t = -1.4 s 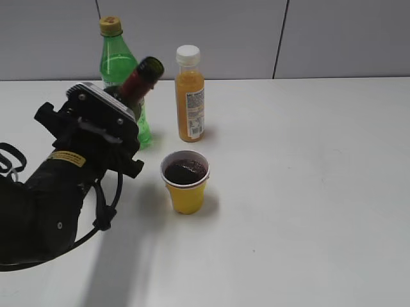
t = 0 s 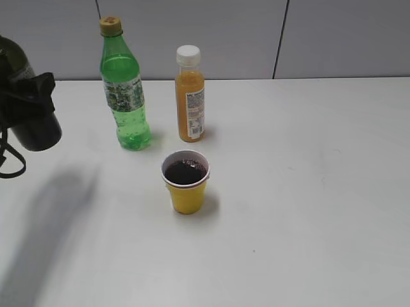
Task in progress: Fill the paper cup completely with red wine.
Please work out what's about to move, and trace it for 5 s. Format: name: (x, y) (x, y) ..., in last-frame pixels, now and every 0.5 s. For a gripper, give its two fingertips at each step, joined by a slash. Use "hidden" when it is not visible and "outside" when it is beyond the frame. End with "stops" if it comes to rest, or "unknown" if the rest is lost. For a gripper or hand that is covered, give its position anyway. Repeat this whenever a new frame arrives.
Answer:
dark red wine bottle: (19, 88) (22, 87) (42, 82) (38, 109) (41, 117) (45, 117) stops
robot's left gripper: (7, 75)/(45, 77) (19, 76)/(54, 78) (38, 82)/(71, 85) (31, 110)/(64, 113) (40, 113)/(72, 116) (40, 112)/(78, 116) (5, 49)/(50, 54) outside outside outside outside

